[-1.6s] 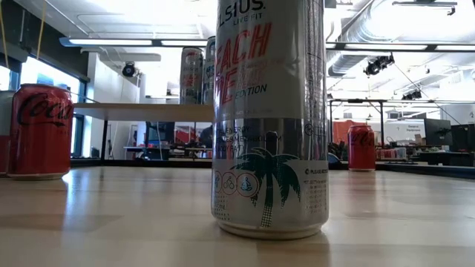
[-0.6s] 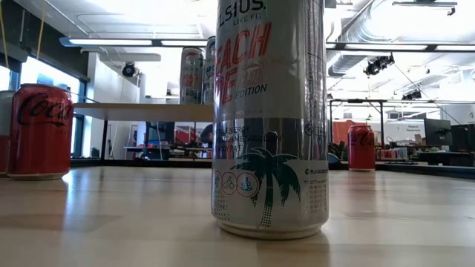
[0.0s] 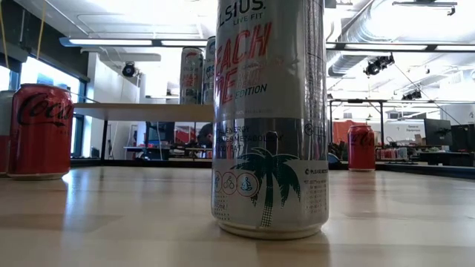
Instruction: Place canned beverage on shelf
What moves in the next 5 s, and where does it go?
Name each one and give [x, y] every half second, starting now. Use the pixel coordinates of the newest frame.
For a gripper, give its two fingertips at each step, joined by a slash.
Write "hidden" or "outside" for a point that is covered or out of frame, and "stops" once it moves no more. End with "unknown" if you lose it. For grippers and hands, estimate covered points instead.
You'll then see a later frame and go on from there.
silver Celsius Peach Vibe can: [270, 98] [271, 95] [271, 93] [266, 96] [263, 98] [263, 98] [259, 82] [238, 57] [163, 15] [166, 19] [176, 46]

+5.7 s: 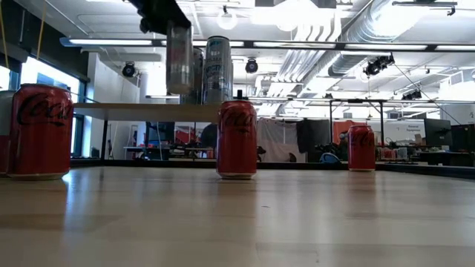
silver Celsius Peach Vibe can: [180, 58] [183, 65] [185, 70] stops
left gripper: [175, 35]/[190, 28] [180, 43]/[194, 37] [183, 49]/[197, 44] [182, 49]/[197, 44] [181, 50]/[197, 45] [182, 49]/[197, 43] [182, 47]/[197, 41] [183, 43]/[196, 36] [182, 26]/[190, 19] [173, 6]/[180, 0] [180, 42]/[181, 26]

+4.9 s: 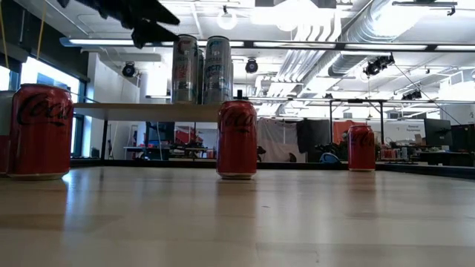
red Coca-Cola can: [41, 132] [41, 132] [41, 132] [41, 132] [41, 132] [41, 132] [41, 132] [41, 132] [41, 132] [39, 124] [38, 117]
left gripper: [180, 40]/[180, 23] [183, 52]/[185, 36] [183, 50]/[185, 35] [157, 14]/[158, 10] outside [57, 39]/[59, 42] [56, 58]/[57, 60] [52, 82]/[50, 85] [58, 98]/[47, 97] [51, 94]/[38, 94] [44, 90]/[29, 91]

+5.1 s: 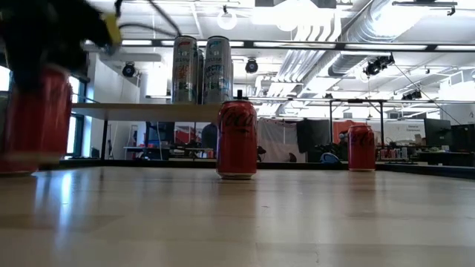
red Coca-Cola can: [38, 115] [100, 57] [136, 29] [130, 57] [130, 71] [134, 78] [137, 79] [137, 79] [137, 79] [138, 80] [147, 81]
left gripper: [42, 89]/[27, 90] [96, 33]/[82, 34] [128, 9]/[118, 11] [127, 41]/[120, 44] [129, 59]/[123, 62] [134, 67]/[128, 70] [137, 70]/[131, 73] [129, 61]/[122, 65] [119, 56]/[111, 63] [120, 71]/[114, 75] [128, 71]/[123, 74]

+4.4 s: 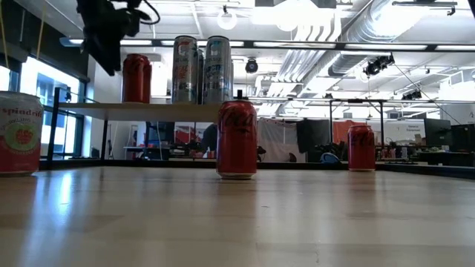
red Coca-Cola can: [137, 79] [145, 81] [154, 83] [159, 84] [161, 85] stops
left gripper: [119, 71]/[112, 76] [126, 71]/[121, 74] [134, 70]/[130, 72] [143, 74]/[140, 75] [155, 83]/[152, 86] [148, 69]/[146, 72] [146, 67]/[148, 67] [146, 67]/[151, 65] [146, 69]/[154, 65] [146, 75]/[155, 69] [144, 76]/[154, 72]

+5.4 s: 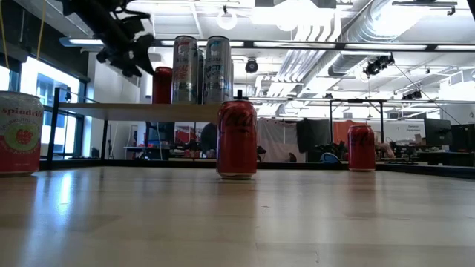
red Coca-Cola can: [237, 139] [237, 139] [237, 139] [237, 139] [237, 139] [237, 139] [237, 139] [237, 139] [224, 139] [211, 138] [198, 137]
left gripper: [141, 76]/[154, 75] [143, 81]/[155, 77] [147, 85]/[158, 82] [151, 81]/[160, 78] [149, 70]/[157, 65] [143, 34]/[146, 24] [133, 7]/[132, 5] [136, 22]/[134, 20] [146, 50]/[146, 48] [156, 79]/[158, 76] [166, 107]/[170, 104]
right gripper: outside outside outside outside outside outside [299, 47]/[303, 47] [295, 113]/[299, 114] [268, 113]/[274, 117] [241, 113]/[249, 121] [215, 113]/[223, 124]

